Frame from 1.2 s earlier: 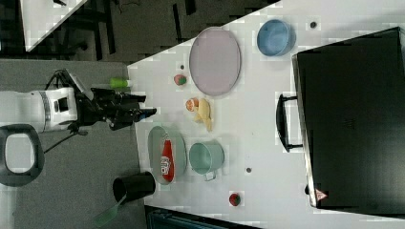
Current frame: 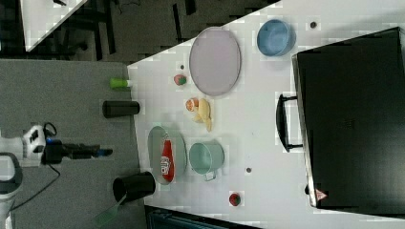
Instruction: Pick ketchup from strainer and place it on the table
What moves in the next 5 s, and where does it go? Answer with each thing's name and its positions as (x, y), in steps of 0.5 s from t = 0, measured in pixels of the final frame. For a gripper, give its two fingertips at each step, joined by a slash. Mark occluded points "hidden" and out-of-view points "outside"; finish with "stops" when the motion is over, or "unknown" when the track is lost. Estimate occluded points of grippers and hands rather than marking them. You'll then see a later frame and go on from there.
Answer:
red ketchup bottle: (167, 160) (167, 160) (167, 160) (167, 160) (167, 160) (166, 158) (155, 144) (142, 128) (128, 112) (180, 116) (232, 120)
robot gripper: (113, 152)/(103, 149) (130, 160)/(121, 159) (150, 165)/(142, 164) (171, 165)/(162, 164) (173, 162)/(165, 162) (173, 162)/(166, 162) (163, 149)/(155, 149) (151, 134)/(143, 134) (139, 120)/(130, 119) (190, 126)/(182, 123) (241, 132)/(234, 127)

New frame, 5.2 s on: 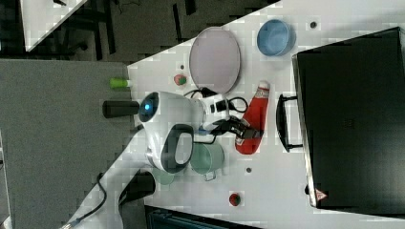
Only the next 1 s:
robot gripper: (261, 135)/(254, 129) (241, 123)/(240, 118) (220, 110)/(226, 106)

